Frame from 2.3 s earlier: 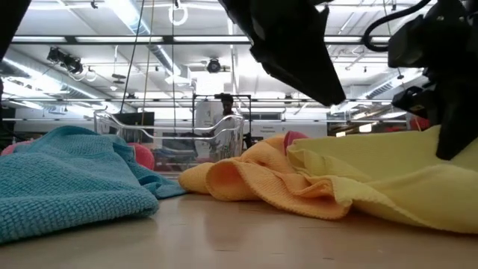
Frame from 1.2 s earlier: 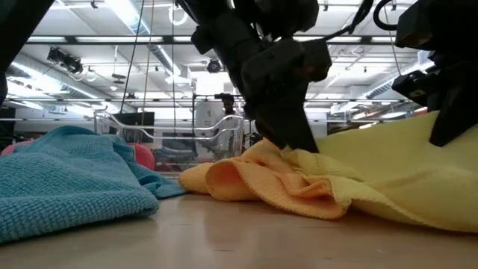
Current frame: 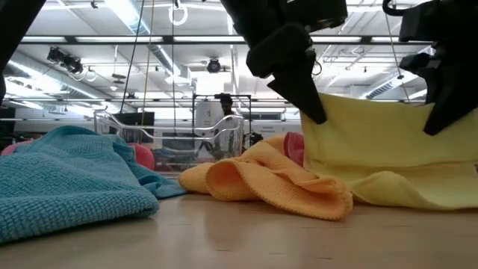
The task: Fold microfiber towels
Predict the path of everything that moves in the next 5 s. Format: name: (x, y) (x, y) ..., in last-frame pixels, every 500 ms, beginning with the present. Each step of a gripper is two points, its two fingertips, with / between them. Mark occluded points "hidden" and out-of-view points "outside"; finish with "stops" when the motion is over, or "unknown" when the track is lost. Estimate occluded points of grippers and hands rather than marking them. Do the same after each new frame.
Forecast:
yellow microfiber towel: (397, 153) (399, 160) (396, 161) (389, 158) (386, 159) (388, 164) (397, 165) (411, 173) (413, 175) (417, 179) (418, 179)
robot's left gripper: (322, 119)/(322, 120) (327, 145)/(327, 147) (329, 138)/(329, 141) (321, 129)/(320, 131) (315, 128)/(314, 130) (322, 144)/(321, 146) (347, 150)/(347, 153) (359, 173)/(358, 179) (360, 174)/(358, 182) (358, 179)/(356, 187) (353, 182)/(351, 190)
robot's right gripper: (430, 133)/(428, 133) (437, 160)/(434, 159) (424, 142)/(422, 141) (407, 128)/(405, 127) (407, 130)/(405, 128) (414, 152)/(412, 150) (444, 163)/(441, 161) outside/(465, 174) outside outside outside/(453, 130)

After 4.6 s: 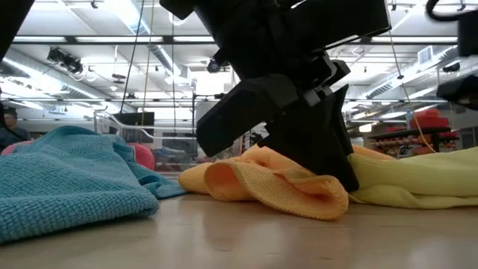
yellow microfiber towel: (418, 179) (418, 179) (411, 181) (400, 182) (400, 184) (401, 188) (400, 188) (394, 183) (395, 184) (397, 187) (401, 186)
robot's left gripper: (355, 181)/(352, 189) (352, 183)/(349, 191) (355, 180)/(353, 189) (378, 102)/(381, 105) (396, 166)/(420, 177) (374, 195)/(409, 212) (306, 186)/(323, 201) (354, 116)/(388, 109) (387, 182)/(437, 195) (362, 198)/(405, 211) (345, 188)/(378, 198)
robot's right gripper: outside (454, 126)/(428, 129) (444, 184)/(421, 181) (457, 206)/(433, 201) (459, 208)/(434, 202) (460, 208)/(435, 203) (461, 209)/(436, 204) (461, 210)/(436, 204) (461, 209)/(436, 204) (461, 210)/(436, 204) (458, 191)/(431, 186)

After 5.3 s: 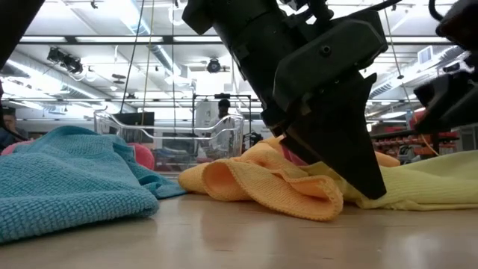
yellow microfiber towel: (403, 184) (403, 182) (427, 183) (441, 184) (441, 185) (441, 185) (441, 185) (442, 186) (442, 187) (445, 155) (448, 152)
robot's left gripper: (346, 187)/(379, 197) (360, 129)/(394, 118) (361, 117)/(394, 103) (361, 117)/(387, 108) (408, 116)/(404, 142) (471, 131)/(462, 196) (463, 159)/(448, 226) (445, 165)/(429, 219) (447, 190)/(444, 202) (468, 141)/(469, 142) (469, 118)/(470, 119)
robot's right gripper: (445, 125)/(417, 131) (430, 147)/(413, 157) (417, 202)/(398, 197) (450, 156)/(417, 155) (455, 122)/(428, 125) (460, 122)/(434, 123) (461, 121)/(436, 123) (460, 119)/(436, 122) outside/(469, 176) outside/(457, 199) outside/(476, 195)

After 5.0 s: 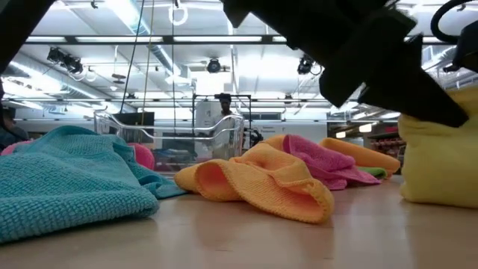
yellow microfiber towel: (448, 152) (448, 152) (448, 150) (447, 148) (444, 152) (446, 165) (446, 168) (445, 171) stops
robot's left gripper: (469, 118)/(470, 119) (468, 124)/(470, 125) (466, 122)/(468, 124) (455, 114)/(458, 116) (436, 136)/(439, 138) (446, 148)/(452, 153) (437, 149)/(452, 164) (434, 150)/(450, 166) (439, 151)/(457, 166) (448, 144)/(465, 157) (444, 113)/(458, 122)
robot's right gripper: outside/(476, 195) (452, 149)/(435, 146) (469, 182)/(455, 176) (468, 194)/(453, 187) (469, 195)/(453, 187) (469, 194)/(454, 187) (469, 194)/(453, 187) outside outside outside outside

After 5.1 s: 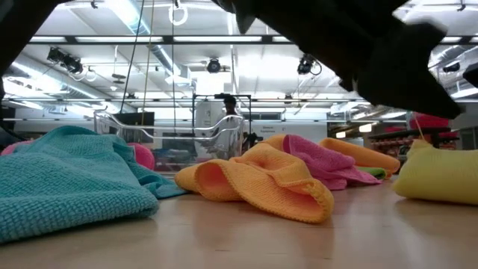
yellow microfiber towel: (444, 173) (439, 170) (441, 170) (441, 177) (444, 176) (448, 175) (447, 177) (446, 179) (450, 176) (452, 176) (454, 155)
robot's left gripper: (448, 108)/(464, 115) (448, 167)/(466, 176) (453, 165)/(470, 173) (457, 165)/(474, 172) (474, 154)/outside (466, 156)/outside (463, 160)/(477, 167) (444, 186)/(453, 195) (430, 174)/(437, 180) (403, 192)/(408, 199) (401, 194)/(406, 200)
robot's right gripper: outside outside outside/(436, 123) outside/(454, 180) outside/(458, 193) outside/(457, 164) (460, 169)/(445, 171) (465, 149)/(455, 171) outside outside outside

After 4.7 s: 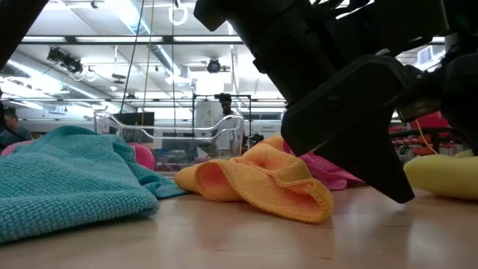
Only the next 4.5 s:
yellow microfiber towel: (453, 176) (456, 142) (466, 129) (469, 125) (461, 134) (441, 139) (426, 120) (416, 120) (405, 121) (397, 121)
robot's left gripper: (402, 193)/(406, 199) (403, 194)/(407, 199) (422, 171)/(431, 176) (420, 125)/(457, 108) (408, 104)/(446, 74) (399, 109)/(437, 81) (390, 112)/(427, 86) (402, 102)/(430, 80) (408, 94)/(413, 91) (373, 89)/(374, 87)
robot's right gripper: outside outside outside outside outside (448, 131)/(447, 131) (424, 105)/(424, 106) (428, 102)/(427, 102) (427, 102)/(423, 103) (475, 102)/(454, 107)

